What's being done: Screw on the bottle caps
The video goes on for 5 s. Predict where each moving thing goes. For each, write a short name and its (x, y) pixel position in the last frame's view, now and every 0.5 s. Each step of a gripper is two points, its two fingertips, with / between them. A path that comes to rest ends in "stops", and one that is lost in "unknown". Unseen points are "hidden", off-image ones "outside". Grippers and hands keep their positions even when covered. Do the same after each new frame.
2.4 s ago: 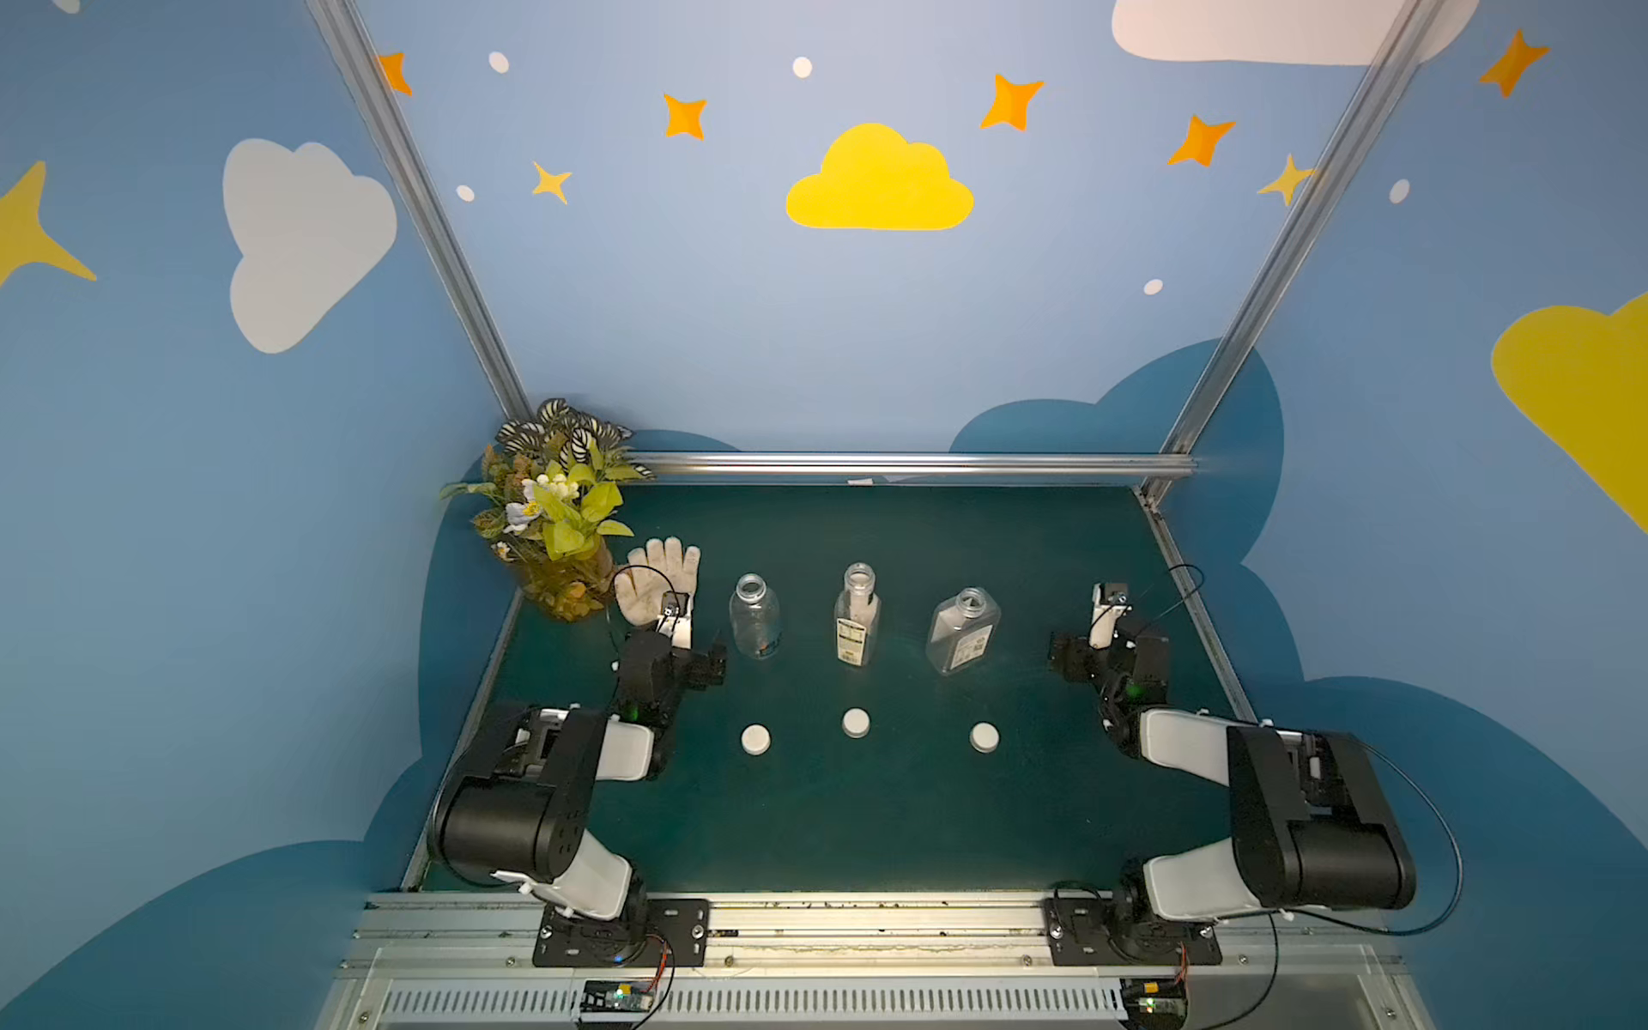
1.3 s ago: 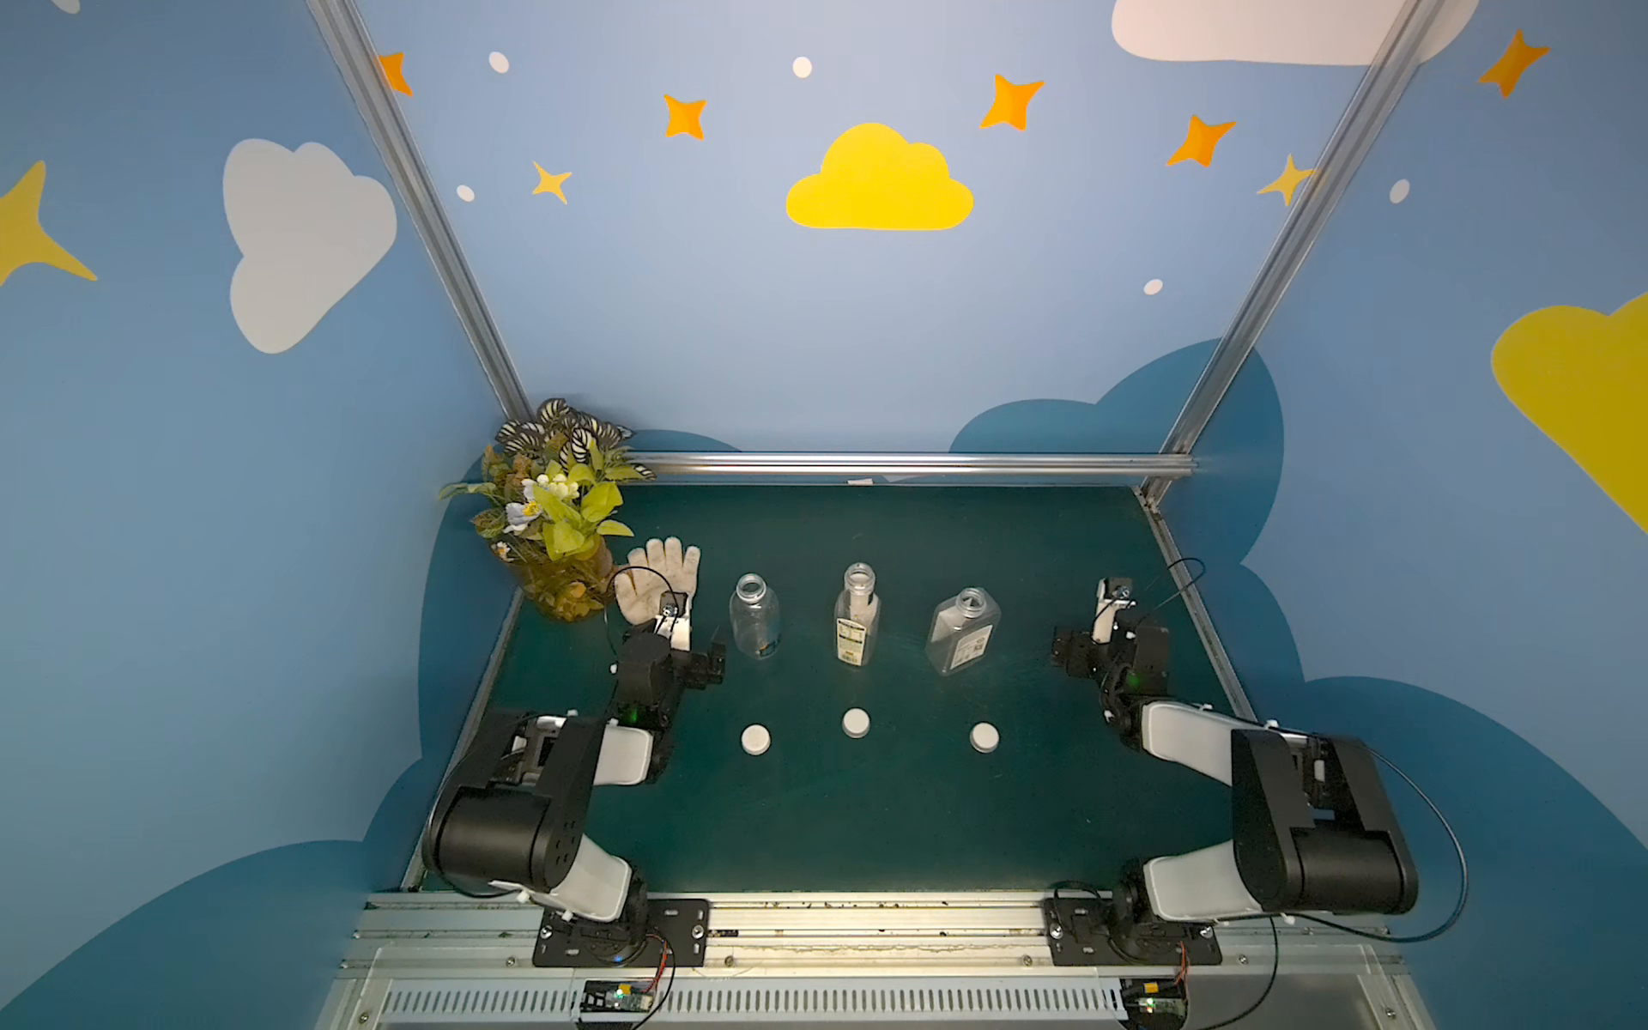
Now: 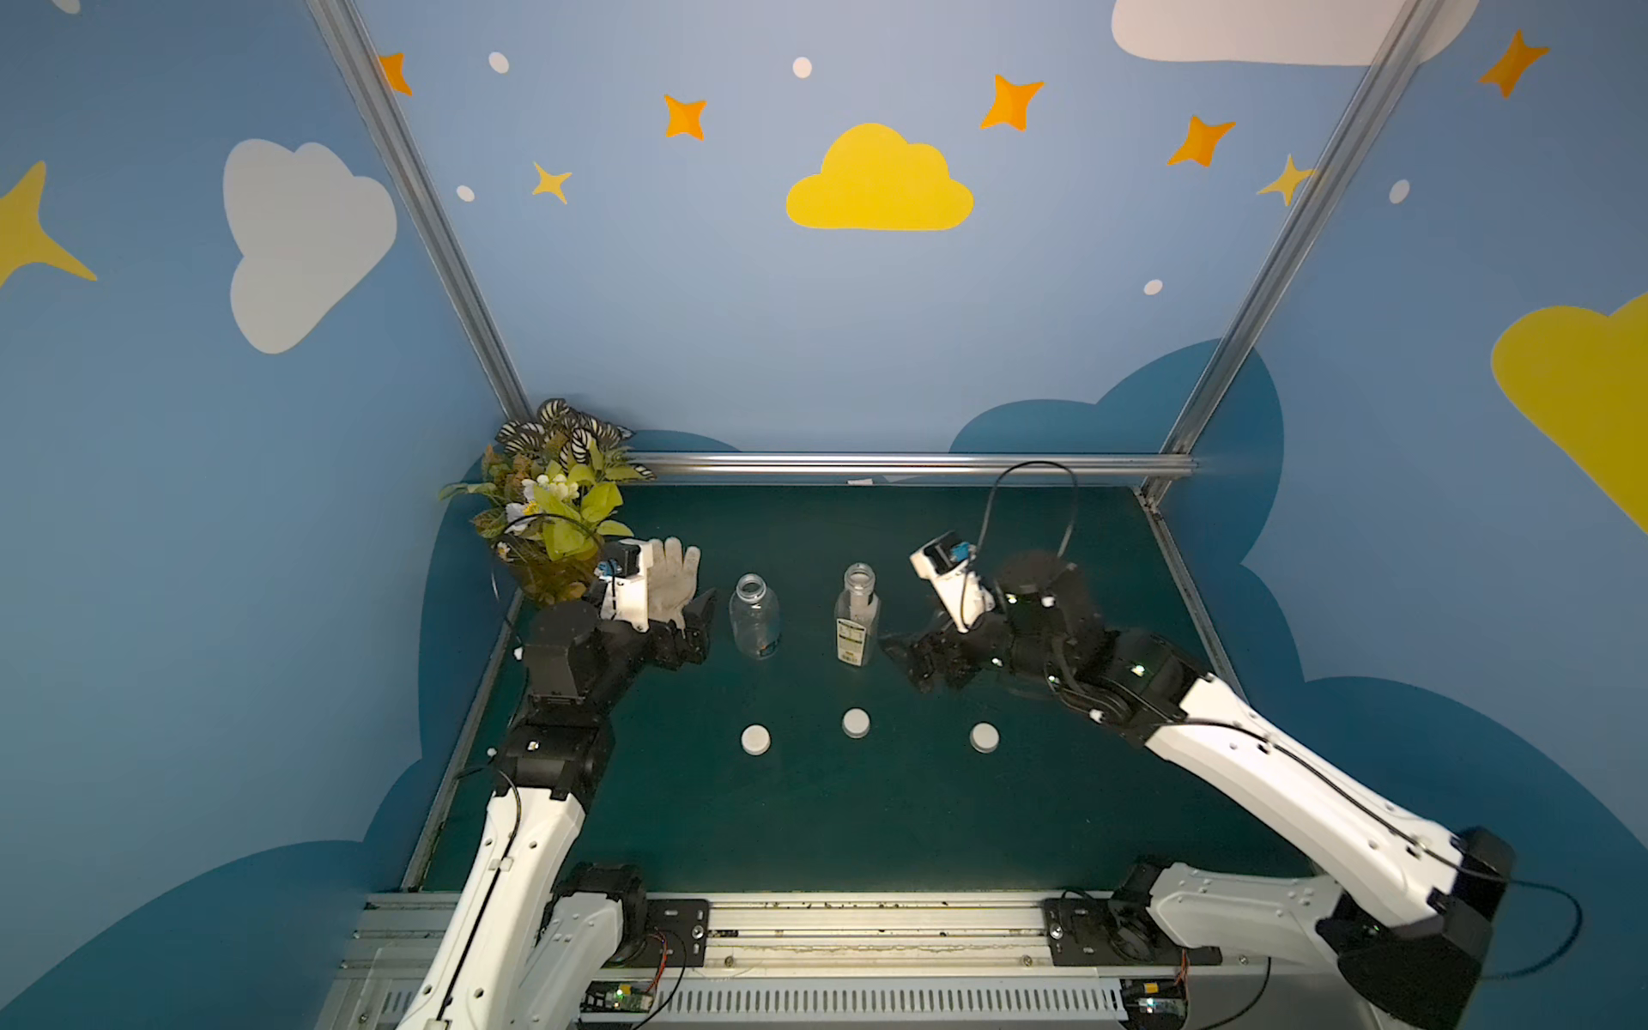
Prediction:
white bottle cap: (754, 739) hidden hidden hidden hidden hidden (827, 669) (891, 698) (913, 700) stops
left gripper: (716, 595)/(703, 644) (679, 601)/(675, 644) (666, 604)/(665, 646) (659, 605)/(659, 649) (662, 605)/(662, 649) (680, 610)/(675, 654) (703, 628)/(744, 636) (734, 636)/(783, 646) (731, 600)/(780, 605) (729, 590)/(777, 595) (731, 587)/(772, 592)
right gripper: (886, 662)/(888, 639) (763, 739)/(790, 718) (739, 753)/(772, 735) (739, 752)/(775, 736) (742, 747)/(770, 734) (752, 744)/(780, 731) (816, 680)/(839, 664) (881, 708)/(904, 690) (902, 711)/(926, 693) stops

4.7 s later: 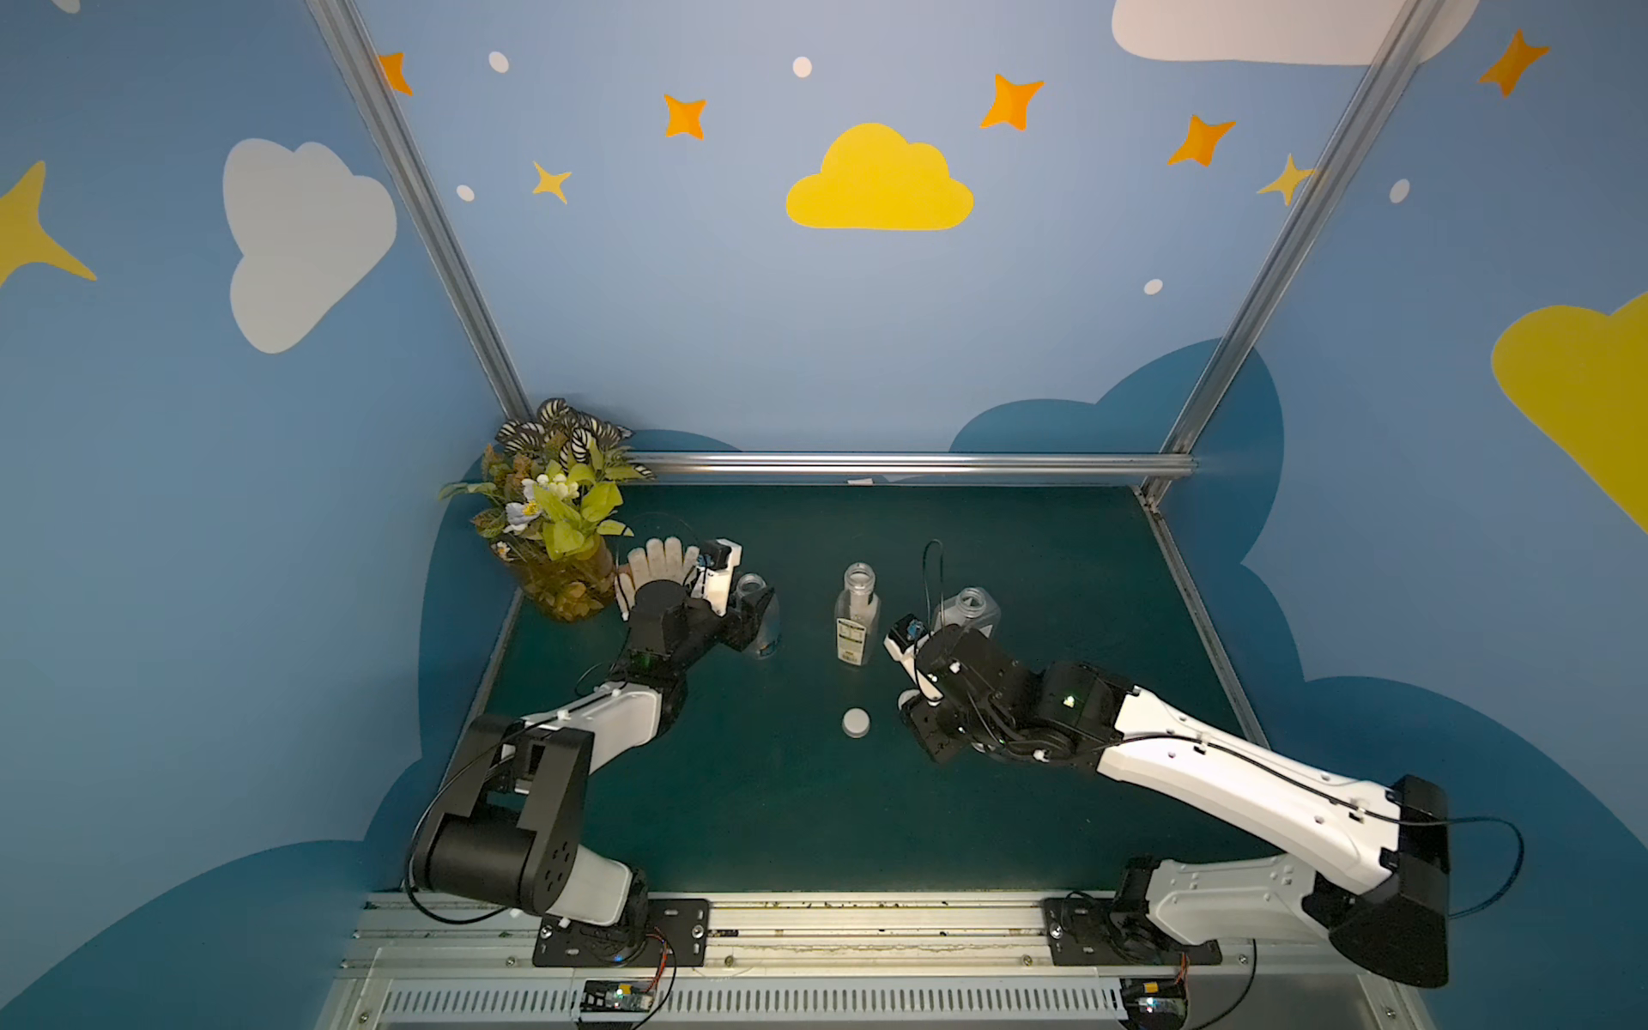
clear round plastic bottle: (757, 615) (757, 615) (774, 644) (848, 739) (894, 780) stops
white bottle cap: (912, 700) (912, 700) (928, 692) (953, 694) (966, 701) (965, 707) (939, 712) (910, 726) (905, 740) (906, 747) hidden
left gripper: (729, 587)/(775, 592) (733, 587)/(771, 592) (752, 616)/(784, 625) (836, 700)/(864, 722) (886, 751)/(913, 774) (884, 749)/(920, 776) (867, 760)/(912, 803) stops
right gripper: (901, 711)/(924, 693) (901, 711)/(924, 693) (920, 705)/(941, 684) (943, 707)/(966, 686) (955, 714)/(979, 694) (954, 719)/(978, 699) (928, 725)/(952, 704) (901, 737)/(924, 718) (897, 749)/(920, 731) stops

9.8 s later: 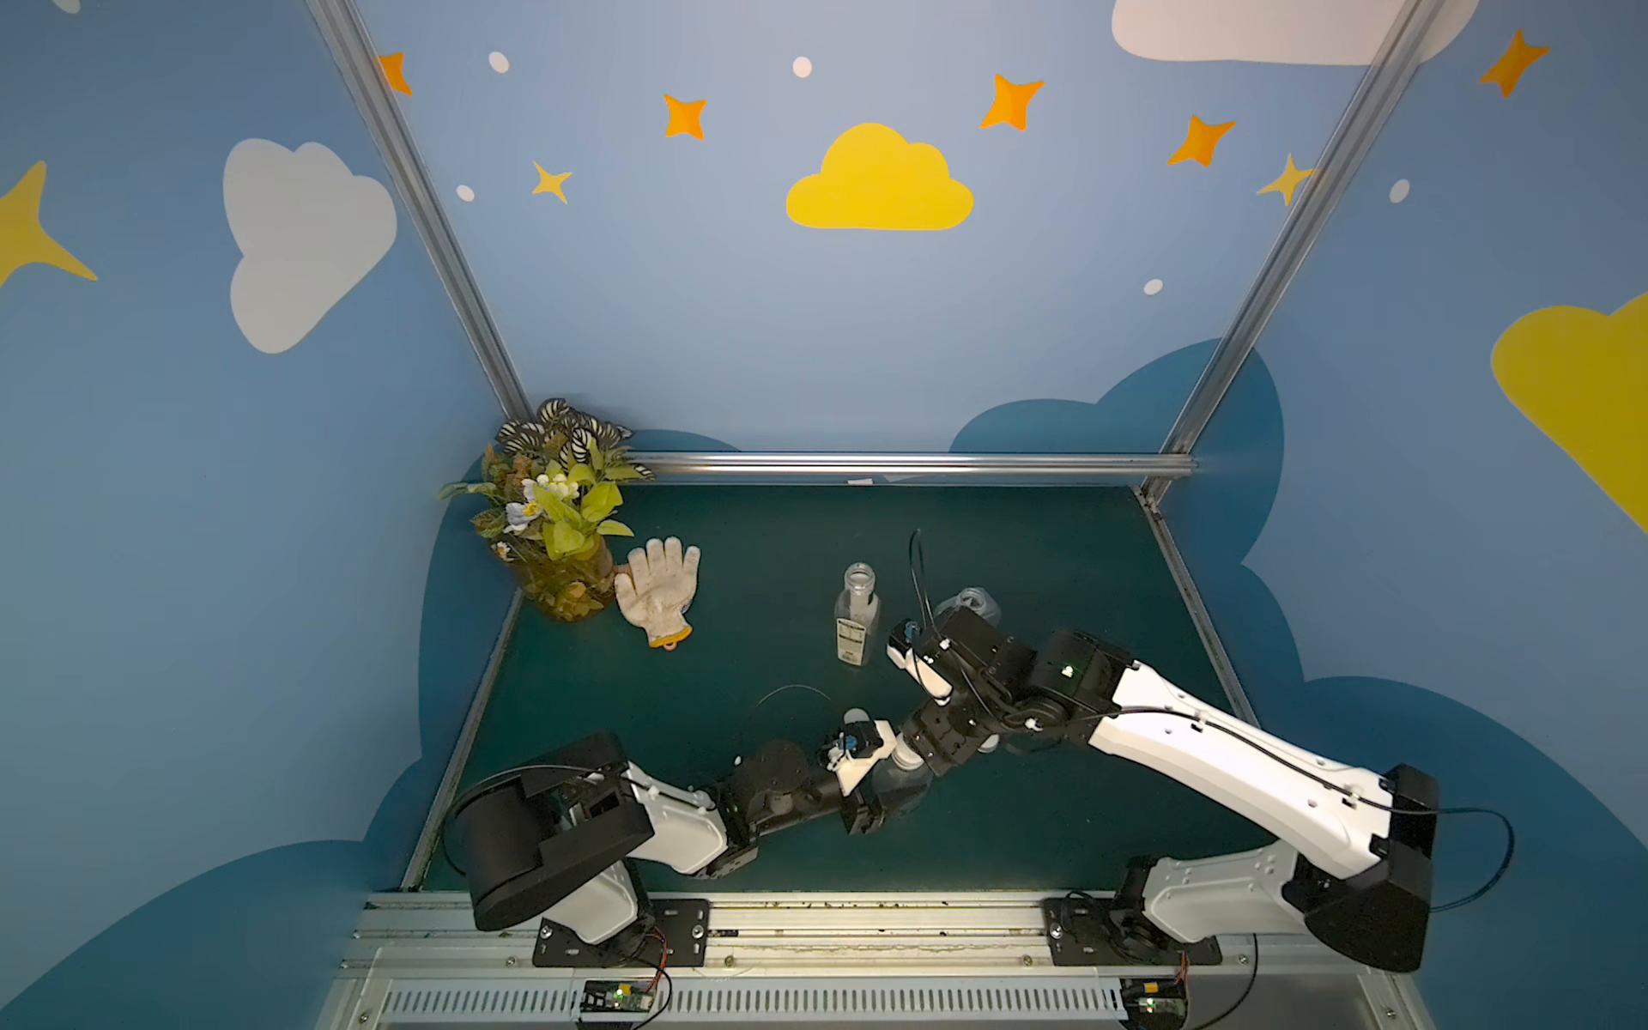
right gripper: (901, 736)/(924, 757) (904, 731)/(930, 752) (896, 724)/(922, 739) (901, 730)/(924, 734) (916, 738)/(922, 720) (913, 769)/(919, 729) (901, 781)/(909, 734) (895, 776)/(904, 734) stops

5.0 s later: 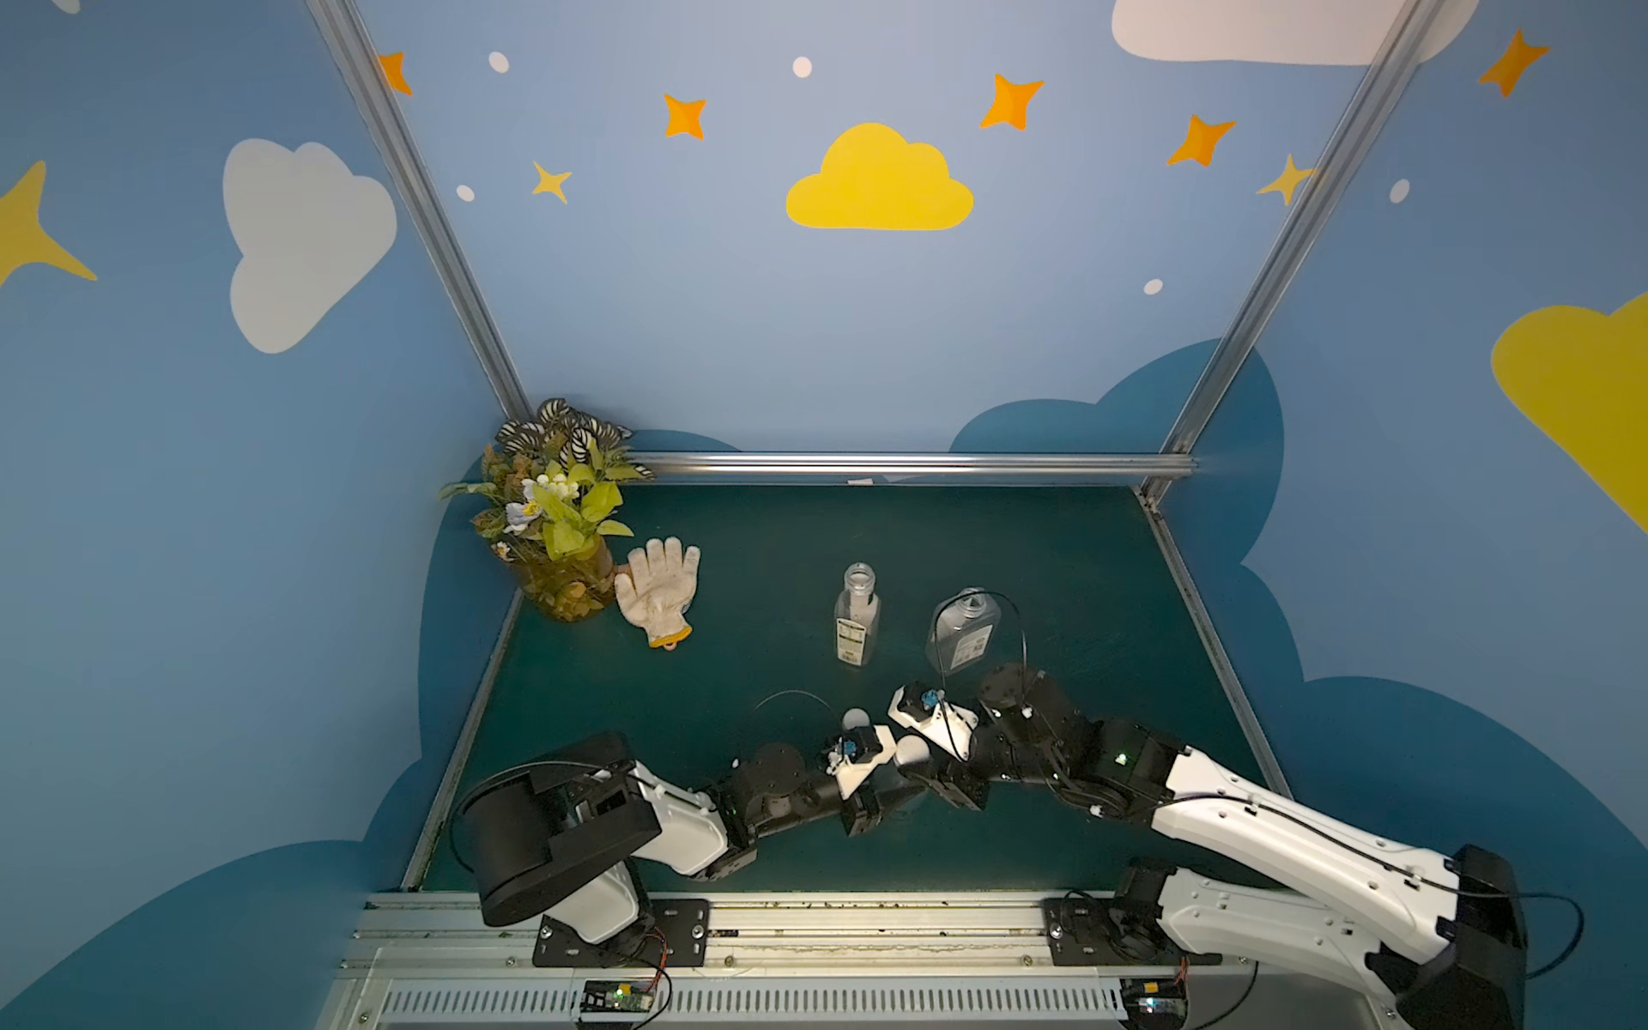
right gripper: (894, 767)/(909, 736) (895, 771)/(913, 736) (906, 759)/(909, 731) (914, 748)/(906, 729) (917, 747)/(909, 729) (919, 745)/(909, 725) (921, 742)/(909, 722) (923, 753)/(915, 721) (908, 775)/(915, 733) (898, 788)/(904, 744) (894, 779)/(904, 744)

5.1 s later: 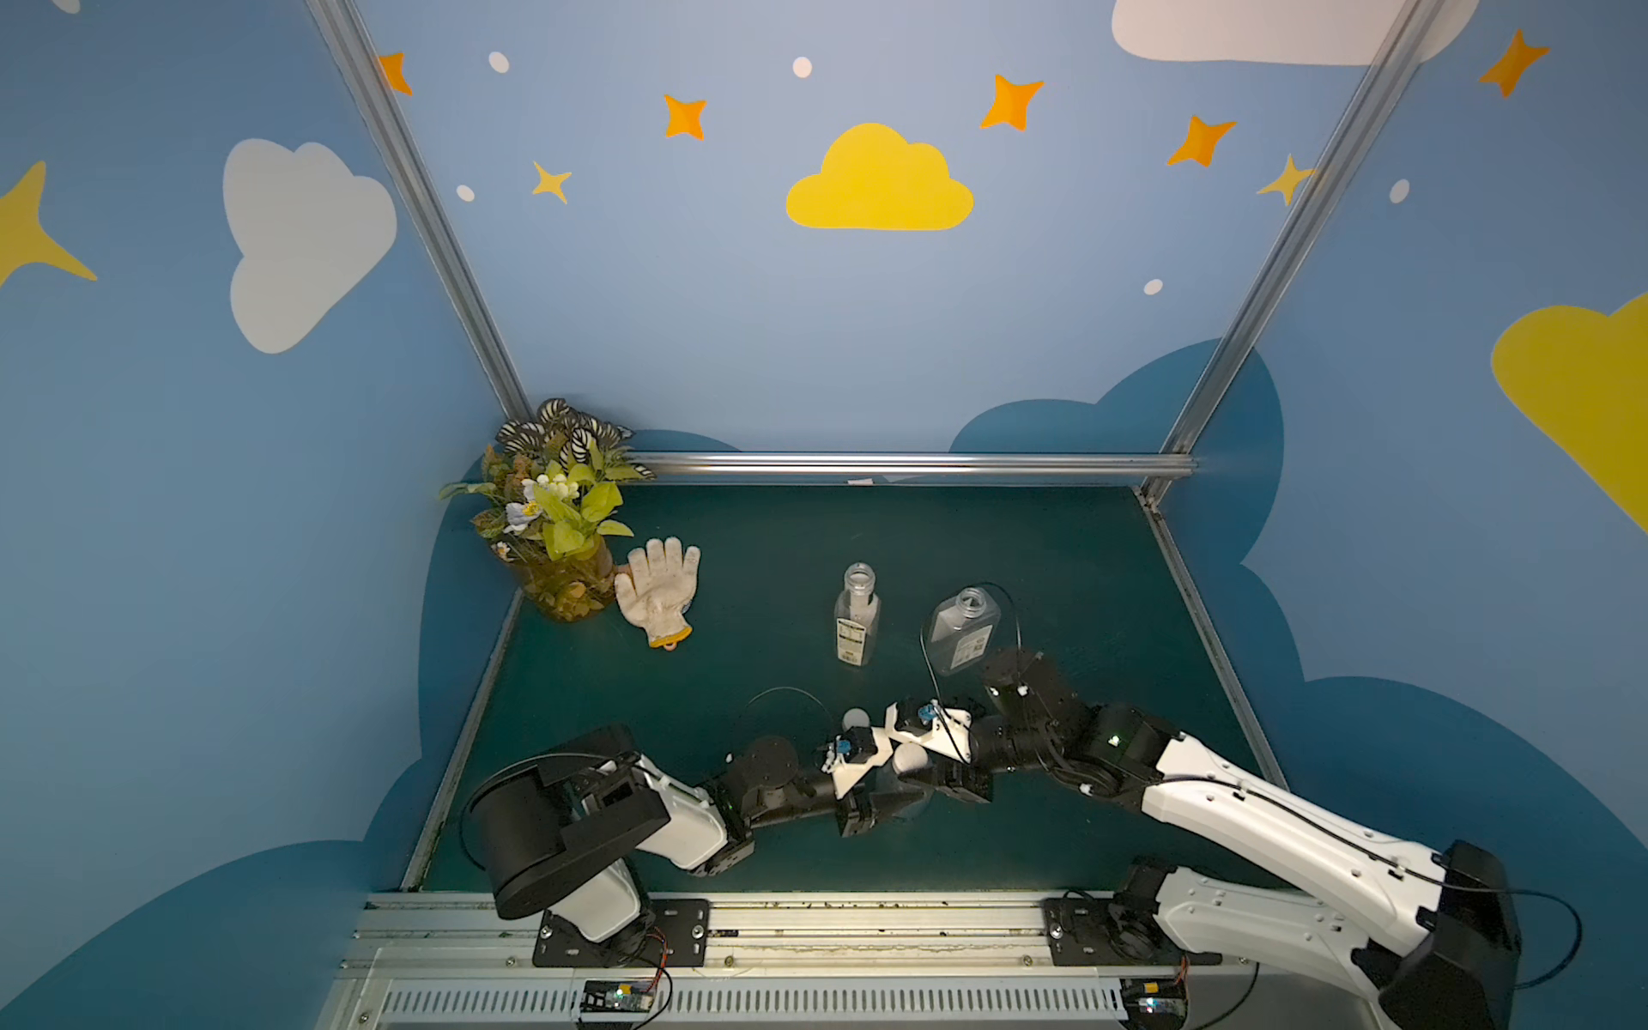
clear round plastic bottle: (899, 780) (899, 780) (901, 775) (897, 767) (883, 771) (870, 790) stops
white bottle cap: (909, 760) (909, 760) (912, 752) (908, 741) (897, 747) (886, 769) stops
left gripper: (894, 765)/(924, 793) (894, 765)/(924, 793) (896, 757)/(927, 785) (890, 749)/(923, 775) (879, 753)/(906, 779) (869, 772)/(889, 802) (870, 785)/(886, 819) stops
right gripper: (894, 778)/(904, 744) (894, 775)/(904, 744) (896, 765)/(914, 736) (897, 750)/(922, 726) (913, 766)/(933, 732) (924, 802)/(931, 756) (899, 811)/(901, 765) (884, 807)/(888, 763) stops

